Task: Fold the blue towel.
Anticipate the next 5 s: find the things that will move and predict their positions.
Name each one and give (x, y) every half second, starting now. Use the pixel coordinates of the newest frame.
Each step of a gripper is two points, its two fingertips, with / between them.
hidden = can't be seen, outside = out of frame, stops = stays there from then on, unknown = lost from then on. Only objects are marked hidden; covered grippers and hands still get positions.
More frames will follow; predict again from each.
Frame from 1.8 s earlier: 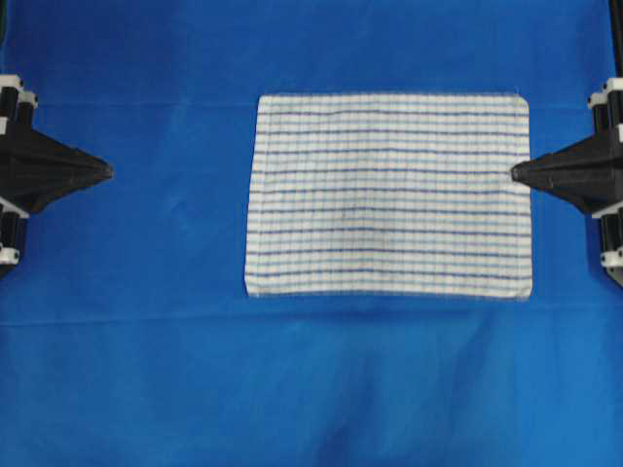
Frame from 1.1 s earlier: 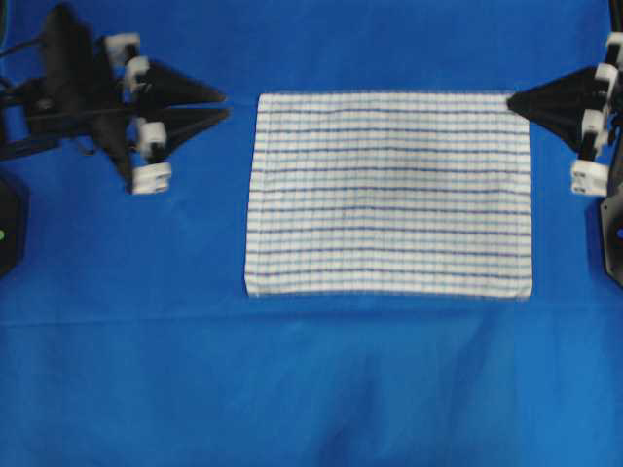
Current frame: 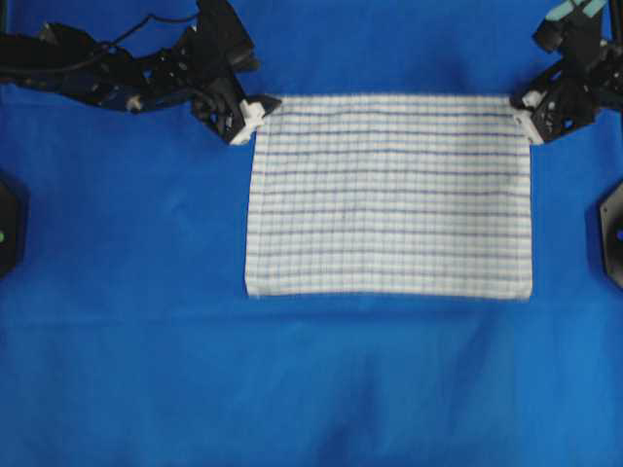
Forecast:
blue-striped white towel: (389, 195) (390, 190) (390, 186) (390, 187) (390, 208) (390, 228) (390, 237) stops
robot's left gripper: (261, 61)/(286, 107) (276, 92)/(278, 96) (274, 85)/(276, 89) (274, 87)/(275, 91) (269, 159)/(270, 164) (265, 236)/(265, 241) (266, 239)/(266, 245) (267, 217)/(268, 266) (268, 177)/(273, 236) (271, 167)/(278, 223) (266, 158)/(275, 208)
robot's right gripper: (507, 107)/(543, 76) (515, 98)/(528, 86) (518, 83)/(532, 70) (518, 96)/(531, 83) (532, 163)/(543, 148) (534, 229)/(541, 211) (527, 244)/(533, 226) (519, 261)/(535, 214) (515, 227)/(536, 175) (513, 209)/(538, 160) (504, 205)/(530, 159)

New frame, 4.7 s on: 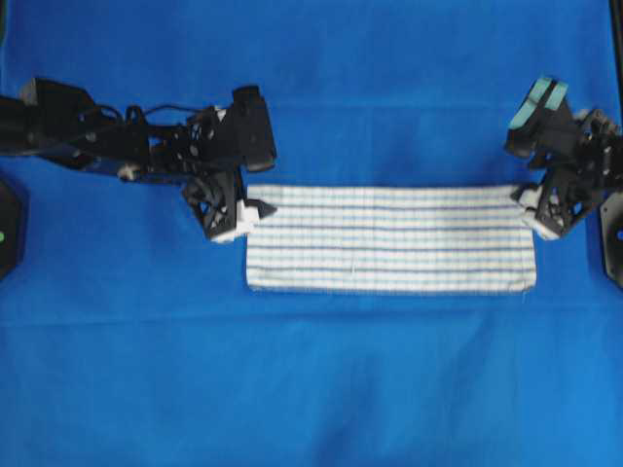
blue-striped white towel: (390, 238) (390, 235) (390, 231) (388, 200) (393, 174) (386, 173) (395, 159) (395, 167) (408, 171) (420, 175) (381, 173)
robot's left gripper: (268, 159)/(277, 214) (265, 166)/(272, 202) (267, 190)/(268, 194) (262, 168)/(262, 172) (267, 169)/(268, 174) (304, 230)/(304, 236) (370, 286)/(369, 291) (409, 296)/(408, 302) (469, 289)/(469, 294) (406, 285)/(406, 290) (357, 284)/(357, 289)
robot's right gripper: (509, 205)/(535, 158) (506, 199)/(525, 165) (508, 188)/(517, 172) (515, 153)/(525, 137) (529, 147)/(539, 129) (495, 104)/(506, 87) (435, 43)/(447, 27) (391, 18)/(403, 0) (448, 25)/(461, 9) (399, 36)/(411, 20) (348, 38)/(358, 22)

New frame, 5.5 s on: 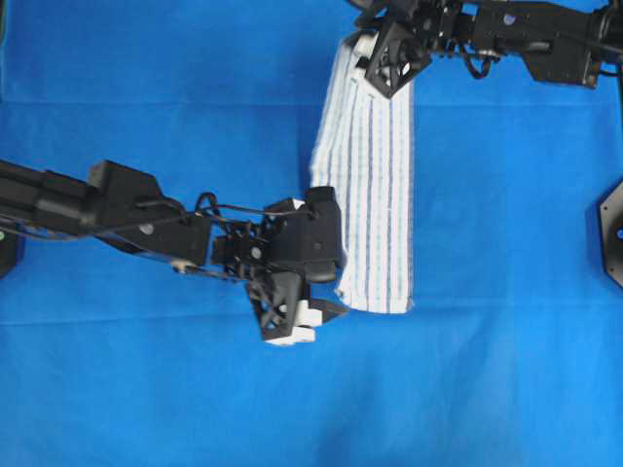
blue-striped white towel: (367, 177) (358, 177) (358, 177) (358, 177) (358, 177) (358, 177) (358, 177) (359, 174) (359, 174) (354, 143) (354, 162)
robot's left gripper: (348, 264)/(348, 313) (294, 211)/(293, 269) (255, 128)/(259, 191) (239, 124)/(243, 187) (267, 85)/(279, 153) (291, 25)/(317, 79) (308, 33)/(335, 81) (327, 52)/(333, 63) (327, 53)/(330, 57) (326, 17)/(329, 21) (332, 29)/(334, 34)
robot's right gripper: (339, 53)/(362, 14) (369, 62)/(397, 14) (436, 130)/(451, 70) (457, 145)/(468, 85) (447, 118)/(469, 56) (416, 68)/(447, 22) (397, 71)/(427, 31) (401, 62)/(412, 47) (401, 59)/(412, 45) (406, 26)/(418, 11) (414, 25)/(427, 9)

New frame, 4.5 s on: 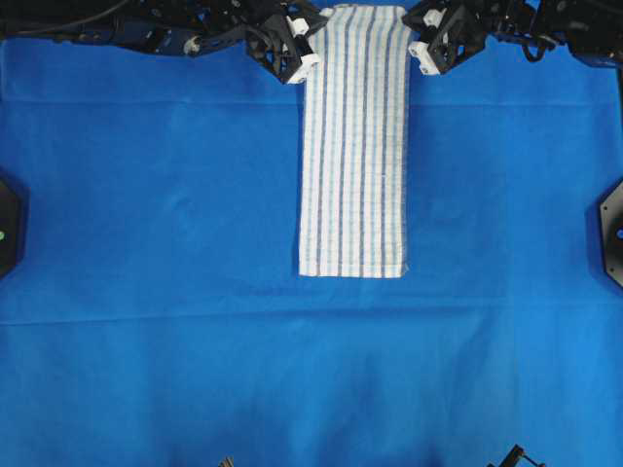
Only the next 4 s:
blue-striped white towel: (354, 142) (354, 162) (354, 182) (354, 197) (354, 201) (353, 205) (355, 209) stops
robot's left gripper: (326, 17)/(329, 21) (332, 30)/(334, 34) (318, 102)/(320, 108) (317, 202)/(317, 207) (314, 231)/(313, 236) (314, 228)/(313, 247) (303, 202)/(298, 247) (254, 175)/(248, 227) (145, 142)/(141, 199)
robot's right gripper: (406, 25)/(418, 11) (414, 26)/(426, 9) (417, 116)/(425, 96) (412, 206)/(415, 184) (409, 236)/(412, 214) (407, 238)/(410, 216) (392, 254)/(400, 198) (444, 210)/(453, 144) (535, 178)/(545, 107)

